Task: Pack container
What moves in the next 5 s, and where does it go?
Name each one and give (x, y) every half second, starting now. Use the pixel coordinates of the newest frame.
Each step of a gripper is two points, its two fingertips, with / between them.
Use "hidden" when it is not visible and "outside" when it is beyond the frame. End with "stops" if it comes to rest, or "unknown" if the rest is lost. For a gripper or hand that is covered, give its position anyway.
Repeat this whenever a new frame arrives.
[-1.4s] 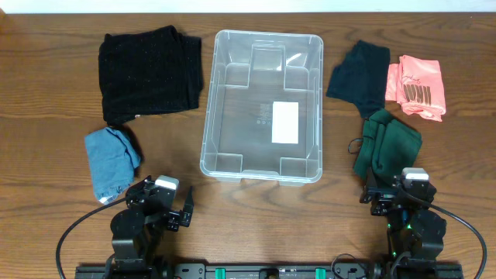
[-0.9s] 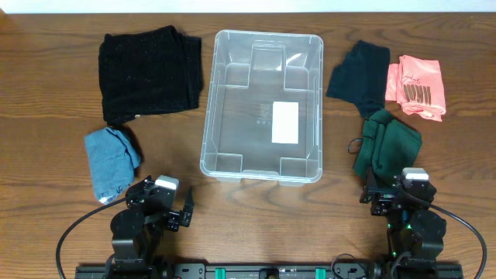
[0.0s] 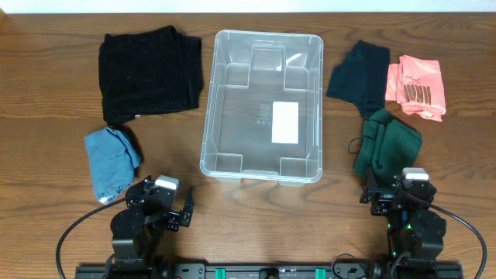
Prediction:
black folded garment: (150, 74) (150, 74) (150, 74) (150, 74) (150, 74) (150, 74) (150, 74) (150, 74) (150, 74) (150, 74) (164, 67)
robot's left gripper: (152, 176)/(190, 187) (152, 176)/(190, 187) (152, 176)/(190, 187) (142, 157)/(185, 164) (109, 103)/(156, 101) (94, 85)/(138, 78) (67, 103)/(88, 83) (75, 93)/(94, 78) (78, 96)/(100, 80) (98, 97)/(117, 81) (133, 86)/(147, 75)

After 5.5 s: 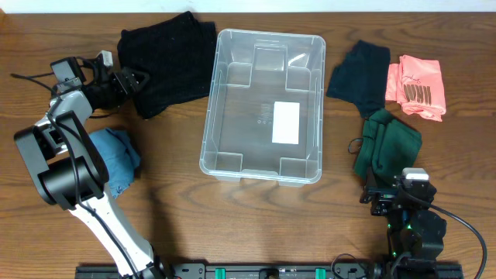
black folded garment: (168, 64) (168, 64) (168, 64) (168, 63) (170, 63) (159, 57) (144, 49) (143, 43) (192, 42) (241, 40) (281, 40)
robot's left gripper: (135, 86)/(149, 76) (120, 93)/(137, 80) (139, 86)/(159, 74) (134, 86)/(145, 71) (140, 82)/(147, 68) (152, 78)/(153, 76) (137, 50)/(138, 50) (135, 6)/(135, 5) (238, 14)/(239, 14) (264, 4)/(267, 5) (278, 26)/(280, 27)

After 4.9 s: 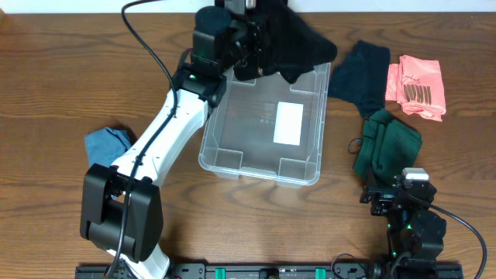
black folded garment: (281, 39) (285, 46) (290, 53) (280, 53) (284, 42) (282, 47) (278, 56) (273, 81) (274, 98) (273, 111) (270, 120)
robot's left gripper: (275, 14)/(277, 14) (285, 62)/(287, 63) (281, 44)/(283, 44) (261, 64)/(264, 64) (271, 20)/(274, 19) (269, 58)/(271, 58) (276, 32)/(278, 32) (261, 85)/(263, 84) (250, 102)/(279, 88) (251, 77)/(283, 64) (243, 80)/(261, 74)

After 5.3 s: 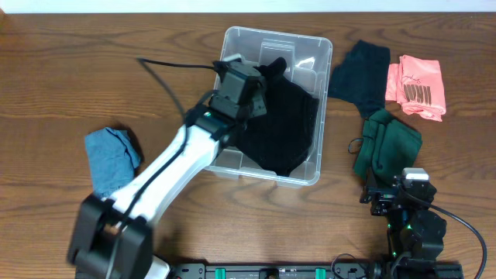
black folded garment: (270, 120) (269, 122) (263, 121) (255, 121) (246, 120) (254, 122) stops
clear plastic bin: (267, 106) (265, 106) (261, 106) (255, 106) (248, 105) (254, 107) stops
robot's left gripper: (249, 94)/(259, 92) (241, 116)/(250, 114) (204, 93)/(217, 87) (158, 93)/(180, 83) (161, 113)/(179, 105) (174, 127)/(190, 119) (138, 127)/(163, 114) (65, 162)/(90, 138) (73, 169)/(92, 147) (85, 178)/(99, 156) (95, 176)/(107, 156)

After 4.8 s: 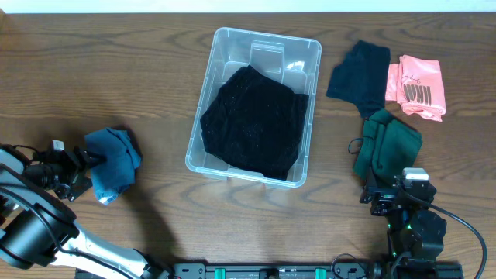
light blue folded cloth: (112, 163) (117, 161) (126, 151) (124, 128) (177, 112) (235, 83) (269, 54) (279, 64) (284, 74) stops
robot's left gripper: (93, 179)/(106, 158) (104, 170)/(115, 155) (116, 160)/(119, 156) (116, 131)/(116, 131) (149, 103)/(150, 103) (231, 90)/(232, 90) (266, 38)/(266, 38) (274, 67)/(274, 66) (272, 79)/(291, 65) (271, 54)/(288, 42) (263, 75)/(274, 75)

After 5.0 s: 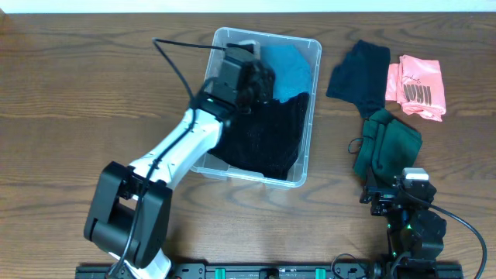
robot's left gripper: (263, 75)/(274, 75) (264, 58)/(276, 58) (263, 86)/(274, 87) (249, 71)/(274, 73) (116, 70)/(158, 56) (59, 114)/(101, 89) stops
robot's right gripper: (369, 168)/(411, 170) (369, 168)/(411, 170) (369, 168)/(411, 170) (369, 168)/(411, 170) (369, 168)/(411, 170) (369, 167)/(412, 169) (373, 144)/(415, 144) (369, 93)/(409, 96) (402, 73)/(437, 84) (418, 98)/(446, 117) (432, 128)/(457, 153)

